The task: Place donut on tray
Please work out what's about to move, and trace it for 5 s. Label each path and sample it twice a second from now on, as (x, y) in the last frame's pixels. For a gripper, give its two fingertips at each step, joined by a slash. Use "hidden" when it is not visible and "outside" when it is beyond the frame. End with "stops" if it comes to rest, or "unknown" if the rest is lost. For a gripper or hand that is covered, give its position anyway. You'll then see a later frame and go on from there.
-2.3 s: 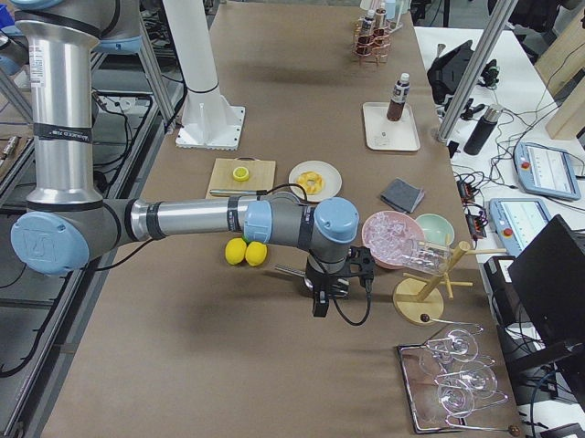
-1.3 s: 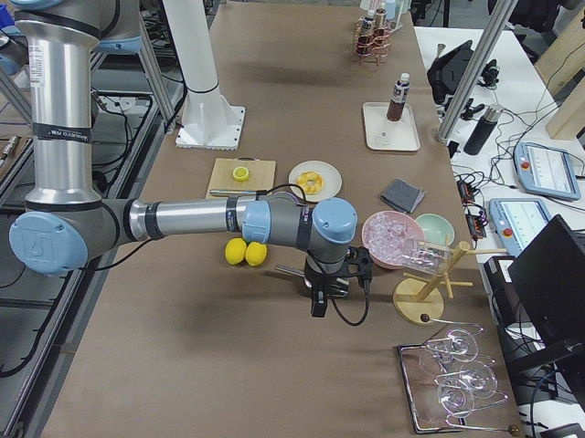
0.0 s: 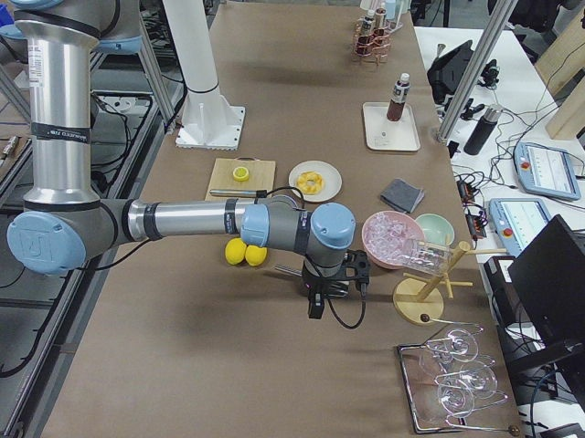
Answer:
black robot gripper: (314, 318)/(316, 311) (314, 319)/(316, 312) (318, 315)/(319, 308) (321, 313)/(321, 306) (323, 311)/(323, 304) (325, 309)/(324, 302) (331, 280)/(329, 274) (336, 249)/(334, 242) (332, 229)/(331, 224) (326, 216)/(325, 211) (320, 216)/(319, 210)

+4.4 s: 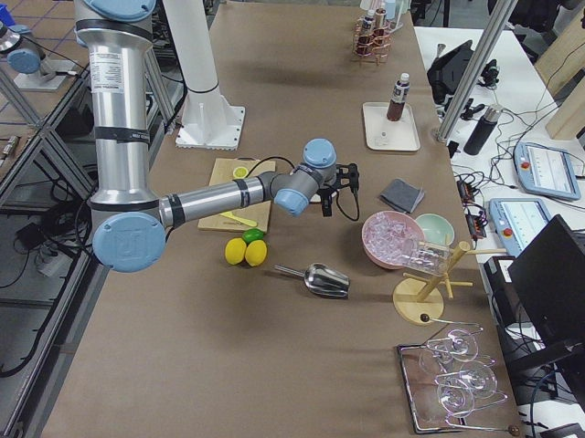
white round plate: (315, 181) (315, 181) (315, 181) (315, 181) (314, 177) (313, 172) (314, 166) (336, 148) (358, 129) (368, 127) (377, 125)
yellow glazed donut: hidden hidden hidden hidden hidden hidden hidden hidden (356, 130) (365, 129) (374, 127)
black robot gripper: (327, 216)/(325, 211) (321, 216)/(320, 210) (316, 216)/(315, 210) (315, 215)/(314, 209) (314, 209)/(313, 204) (313, 201)/(312, 197) (314, 192)/(313, 188) (335, 170)/(335, 167) (356, 148)/(358, 145) (366, 144)/(368, 141) (375, 141)/(377, 139)

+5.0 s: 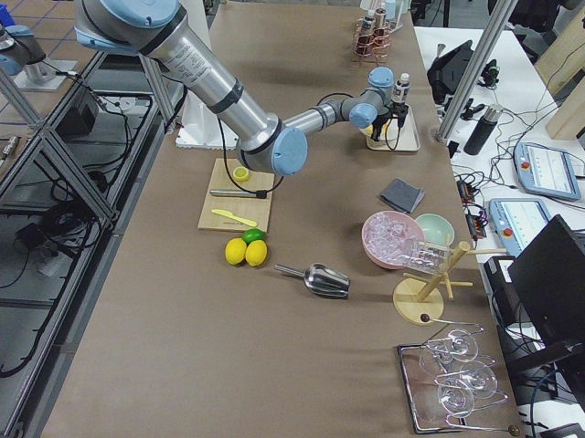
white round plate: (377, 125) (382, 126) (387, 126) (392, 127) (393, 132) stops
yellow glazed donut: (374, 127) (379, 127) (383, 128) (388, 129) (388, 132) (389, 133) (390, 132) hidden hidden (390, 132) (390, 132)
black robot gripper: (375, 141)/(377, 139) (380, 141)/(382, 138) (385, 141)/(387, 138) (390, 141)/(392, 138) (390, 146)/(391, 142) (390, 149)/(392, 145) (391, 151)/(393, 147) (391, 167)/(393, 162) (384, 186)/(386, 180) (354, 207)/(356, 201) (338, 246)/(340, 239)

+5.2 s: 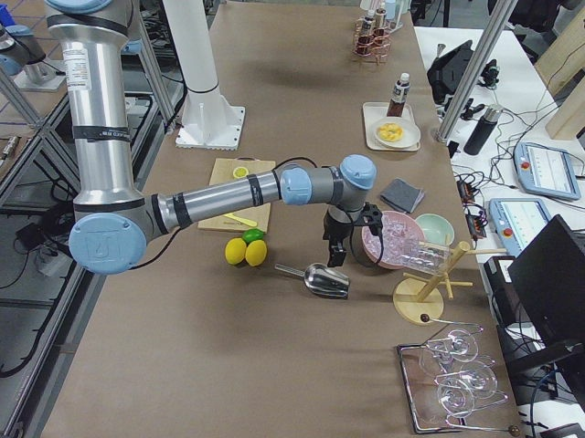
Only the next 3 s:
black robot gripper: (335, 267)/(337, 260) (336, 288)/(338, 281) (336, 305)/(338, 297) (334, 313)/(336, 305) (332, 322)/(334, 314) (330, 328)/(331, 320) (327, 332)/(329, 323)

